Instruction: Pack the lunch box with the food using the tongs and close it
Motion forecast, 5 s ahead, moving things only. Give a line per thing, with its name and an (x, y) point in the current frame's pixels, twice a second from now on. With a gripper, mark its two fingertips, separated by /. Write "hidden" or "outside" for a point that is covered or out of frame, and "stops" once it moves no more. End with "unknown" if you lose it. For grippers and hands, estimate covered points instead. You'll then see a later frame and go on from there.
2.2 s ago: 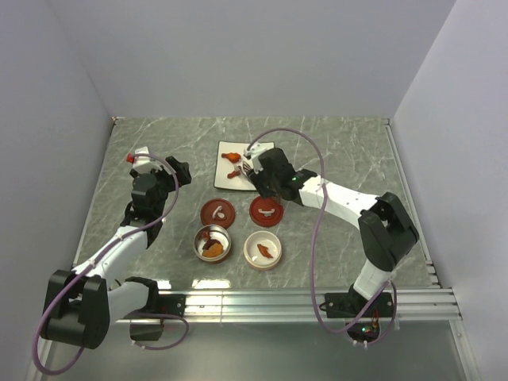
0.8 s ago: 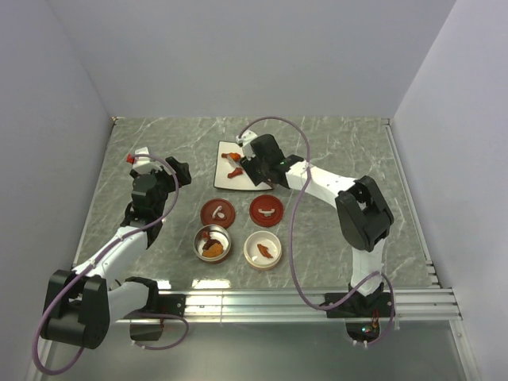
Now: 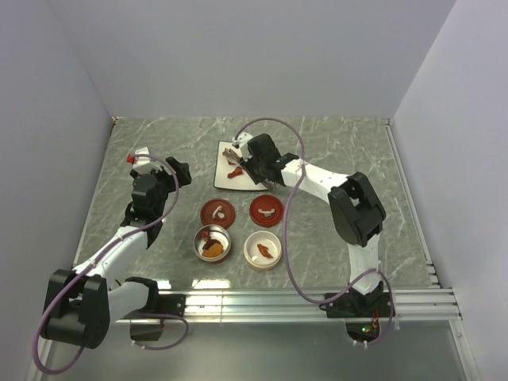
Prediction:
metal tongs: (248, 168) (254, 169) (263, 180) (270, 206) (276, 230) (284, 253) (288, 261) (286, 262) (278, 247) (268, 216) (258, 187)
orange chicken drumstick: (231, 157) (236, 156) (244, 163) (246, 184) (250, 205) (258, 230) (263, 240) (261, 245) stops
robot's right gripper: (252, 177)/(256, 173) (258, 174)/(262, 170) (271, 185)/(275, 182) (271, 213)/(276, 209) (274, 239)/(279, 236) (286, 262)/(292, 258) (289, 269)/(297, 263) (287, 268)/(297, 262) (277, 257)/(289, 249) (261, 224)/(273, 216) (256, 192)/(266, 184)

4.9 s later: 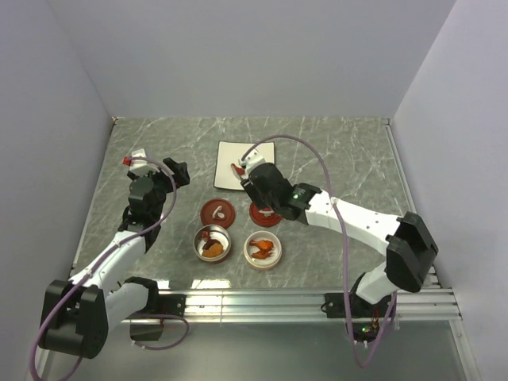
metal tongs: (259, 189) (254, 182) (254, 187) (255, 188) (256, 187) (256, 187) (258, 198) (272, 225) (279, 247) (279, 254) (280, 261)
small dark red drumstick: (237, 169) (237, 169) (237, 169) (237, 170) (237, 172) (237, 173) (237, 180) (251, 202) (257, 223) (259, 232) (260, 242)
robot's right gripper: (256, 195)/(267, 187) (255, 190)/(264, 181) (252, 192)/(262, 184) (256, 196)/(262, 190) (259, 192)/(263, 188) (260, 195)/(265, 191) (260, 206)/(265, 201) (275, 230)/(281, 225) (280, 253)/(287, 248) (277, 262)/(284, 256) (277, 265)/(287, 258)

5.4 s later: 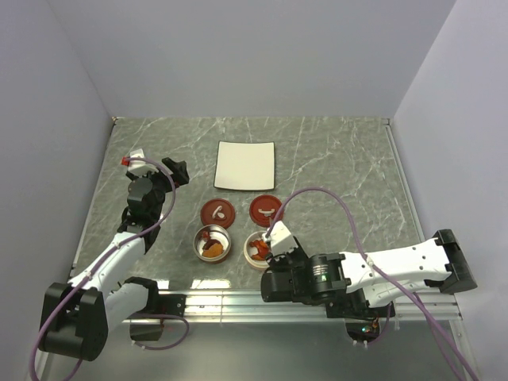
metal tongs: (281, 266) (280, 242) (284, 210) (296, 187) (298, 182) (302, 177) (301, 169) stops
robot's right gripper: (281, 263)/(292, 255) (277, 246)/(289, 238) (277, 215)/(289, 209) (293, 194)/(305, 189) (298, 198)/(309, 194) (302, 198)/(312, 194) (300, 179)/(311, 176) (299, 173)/(310, 171) (296, 174)/(311, 170) (294, 173)/(313, 169) (296, 166)/(318, 162)

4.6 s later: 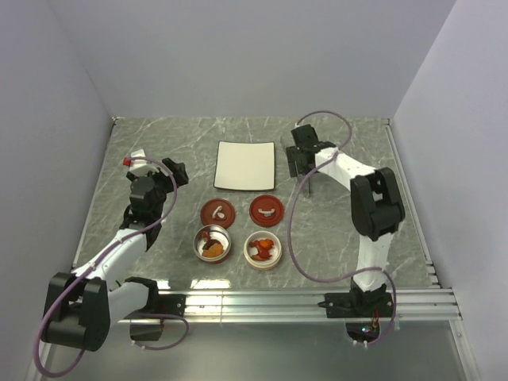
round red lid: (266, 210) (266, 210) (266, 210) (266, 210) (266, 210) (267, 207) (271, 207) (277, 210) (281, 207) (271, 221) (265, 244)
robot's right gripper: (298, 174)/(317, 170) (287, 172)/(308, 167) (278, 197)/(296, 187) (262, 210)/(276, 198) (261, 217)/(273, 204) (264, 212)/(270, 205) (267, 207)/(269, 204) (275, 206)/(275, 205) (280, 199)/(280, 199) (270, 217)/(270, 217) (263, 239)/(263, 238)

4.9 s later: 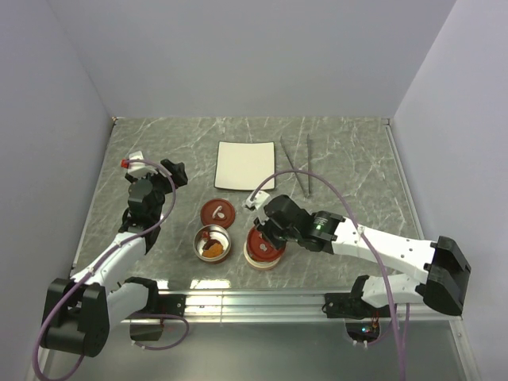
robot's left gripper: (158, 171)/(182, 163) (158, 171)/(182, 163) (157, 171)/(181, 163) (157, 172)/(181, 164) (157, 171)/(181, 164) (157, 171)/(181, 164) (173, 171)/(197, 168) (219, 180)/(241, 190) (214, 190)/(237, 197) (211, 208)/(233, 212) (211, 208)/(227, 210)
robot's right gripper: (264, 237)/(264, 237) (259, 244)/(259, 244) (255, 243)/(255, 243) (253, 249)/(260, 240) (252, 247)/(264, 232) (258, 217)/(276, 202) (279, 177)/(299, 170) (292, 173)/(310, 169) (287, 175)/(304, 169) stops

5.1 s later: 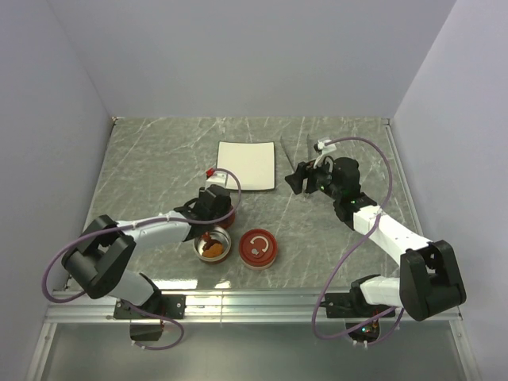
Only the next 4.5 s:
round reddish-brown lid: (217, 214) (219, 213) (215, 207) (211, 211) (208, 223) (211, 240) (217, 246) (221, 248) stops
round steel container: (213, 244) (213, 244) (213, 244) (213, 244) (213, 244) (213, 244) (218, 249) (221, 250) stops
robot's left gripper: (213, 208)/(225, 209) (219, 206)/(219, 206) (215, 195)/(215, 195) (204, 190)/(204, 190) (205, 211)/(205, 211) (209, 229)/(209, 229) (215, 235)/(215, 235) (217, 238)/(217, 238) stops

